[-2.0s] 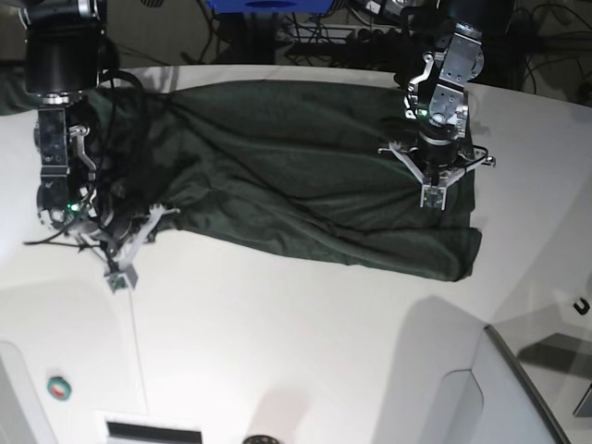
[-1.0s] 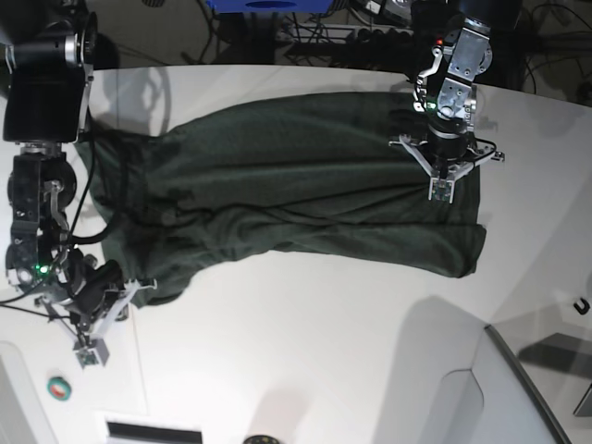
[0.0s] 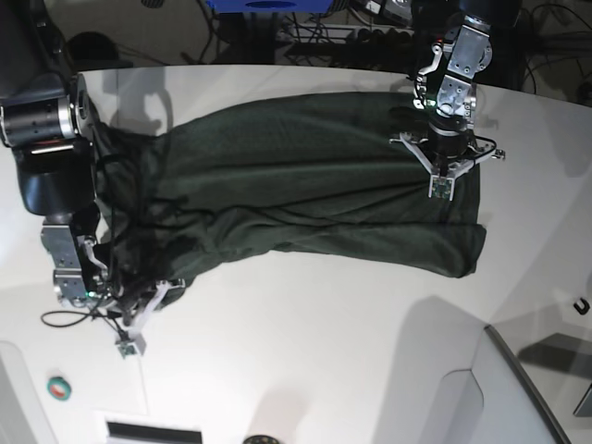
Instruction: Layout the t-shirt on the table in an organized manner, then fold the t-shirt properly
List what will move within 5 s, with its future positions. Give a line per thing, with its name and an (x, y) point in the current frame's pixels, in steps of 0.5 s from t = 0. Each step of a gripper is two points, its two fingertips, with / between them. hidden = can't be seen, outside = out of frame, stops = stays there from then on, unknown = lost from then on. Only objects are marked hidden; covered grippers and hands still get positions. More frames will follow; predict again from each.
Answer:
dark green t-shirt: (285, 191) (276, 203) (285, 220) (281, 211) (280, 210) (269, 197) (265, 192) (265, 192) (265, 192) (264, 193) (239, 207)
robot's left gripper: (442, 178)/(442, 178) (442, 178)/(442, 178) (444, 178)/(444, 178) (444, 168)/(444, 168) (456, 172)/(456, 172) (465, 159)/(465, 159) (460, 142)/(459, 142) (461, 137)/(460, 137) (461, 136)/(461, 136) (465, 139)/(464, 139) (493, 137)/(493, 137)
robot's right gripper: (166, 306)/(153, 308) (171, 375)/(169, 375) (242, 425)/(239, 426) (190, 374)/(165, 381) (124, 257)/(124, 257) (77, 196)/(76, 196) (77, 215)/(76, 215) (164, 230)/(134, 246) (187, 237)/(165, 251) (165, 281)/(164, 282) (108, 370)/(106, 371)

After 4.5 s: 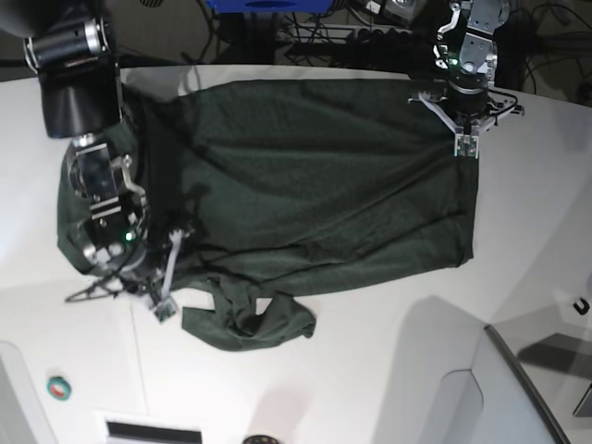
dark green t-shirt: (264, 193) (239, 207) (215, 220) (215, 220) (228, 216) (229, 221) (230, 227) stops
robot's left gripper: (465, 139)/(464, 139) (493, 137)/(493, 137) (475, 161)/(474, 161) (378, 195)/(378, 195) (403, 184)/(403, 184) (403, 179)/(402, 179) (395, 179)/(395, 179) (409, 165)/(409, 165) (412, 165)/(412, 165) (415, 162)/(414, 162) (421, 160)/(421, 160)
robot's right gripper: (165, 281)/(164, 282) (108, 370)/(106, 371) (95, 357)/(63, 366) (29, 181)/(17, 179) (132, 86)/(89, 95) (101, 94)/(99, 95) (87, 225)/(85, 226) (86, 175)/(47, 192) (114, 96)/(79, 107) (73, 97)/(71, 97) (2, 126)/(1, 126)

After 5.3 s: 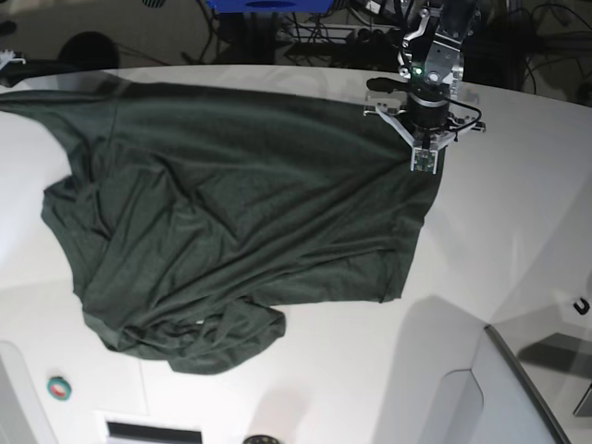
dark green t-shirt: (227, 214) (227, 210) (231, 210) (234, 211) (235, 211) (236, 211) (239, 212) (246, 212) (253, 213) stops
robot's left gripper: (420, 156)/(420, 156) (420, 168)/(420, 168) (422, 170)/(422, 170) (428, 167)/(427, 167) (430, 162)/(430, 162) (430, 162)/(430, 162) (454, 156)/(454, 156) (467, 156)/(467, 156) (465, 180)/(465, 180) (412, 227)/(412, 227) (435, 240)/(435, 240)
robot's right gripper: outside outside (77, 219)/(76, 220) (170, 227)/(153, 238) (126, 123)/(105, 132) (165, 93)/(145, 102) (163, 92)/(162, 93) (181, 247)/(180, 247) (83, 256)/(68, 261) (79, 198)/(79, 198) (60, 192)/(59, 192)

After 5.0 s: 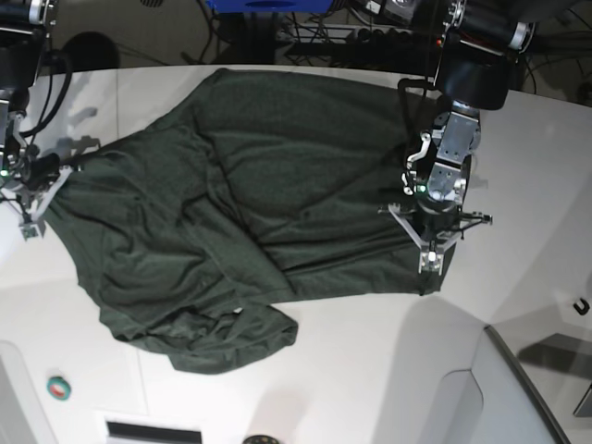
dark green t-shirt: (257, 214) (258, 216) (259, 217) (257, 226) (256, 228) (256, 228) (256, 228) (256, 228) (258, 227) stops
robot's left gripper: (435, 240)/(435, 240) (429, 258)/(429, 258) (436, 196)/(436, 196) (410, 253)/(410, 253) (499, 190)/(476, 195) (482, 179)/(451, 191) (484, 179)/(451, 189) (462, 188)/(434, 204) (454, 183)/(454, 183) (462, 193)/(462, 193) (469, 205)/(468, 205)
robot's right gripper: (60, 192)/(59, 192) (52, 214)/(52, 214) (100, 181)/(99, 181) (110, 174)/(109, 174) (108, 171)/(108, 171) (116, 164)/(116, 164) (116, 159)/(116, 159) stops

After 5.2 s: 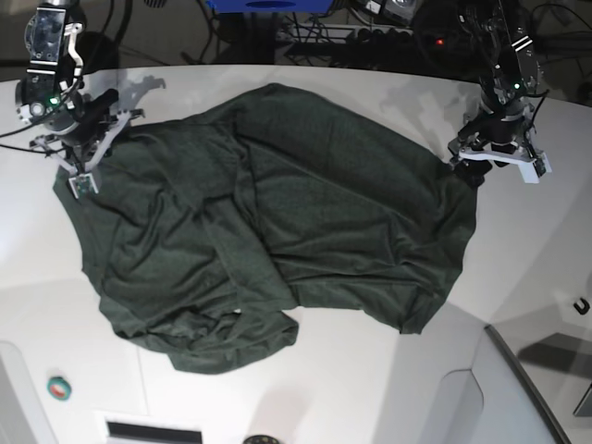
robot's left gripper: (496, 165)/(471, 183) (461, 163)/(435, 180) (467, 186)/(466, 187) (411, 250)/(410, 250) (384, 241)/(364, 236) (425, 239)/(387, 233) (426, 217)/(402, 216) (414, 232)/(392, 231) (399, 277)/(399, 277) (433, 243)/(411, 243) (442, 240)/(414, 243)

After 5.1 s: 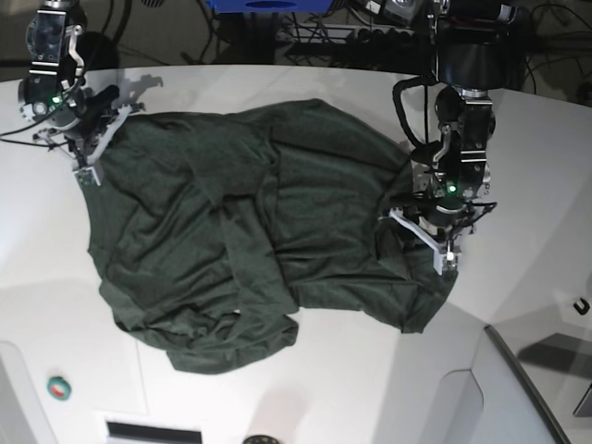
dark green t-shirt: (263, 232) (263, 232) (266, 228) (270, 225) (274, 221) (308, 201) (308, 201) (308, 201) (302, 214) (294, 219) (292, 217)
robot's left gripper: (435, 237)/(407, 239) (421, 221)/(392, 220) (390, 230)/(387, 231) (408, 204)/(407, 204) (487, 143)/(486, 144) (511, 101)/(510, 101) (541, 113)/(508, 130) (454, 179)/(453, 179) (461, 224)/(461, 224) (478, 252)/(478, 252) (524, 162)/(523, 162)
robot's right gripper: (117, 149)/(116, 149) (117, 149)/(116, 150) (117, 149)/(116, 149) (116, 149)/(115, 150) (216, 155)/(215, 155) (310, 145)/(310, 145) (250, 152)/(249, 152) (179, 186)/(179, 187) (133, 236)/(132, 236) (128, 225)/(128, 225) (82, 199)/(61, 194)

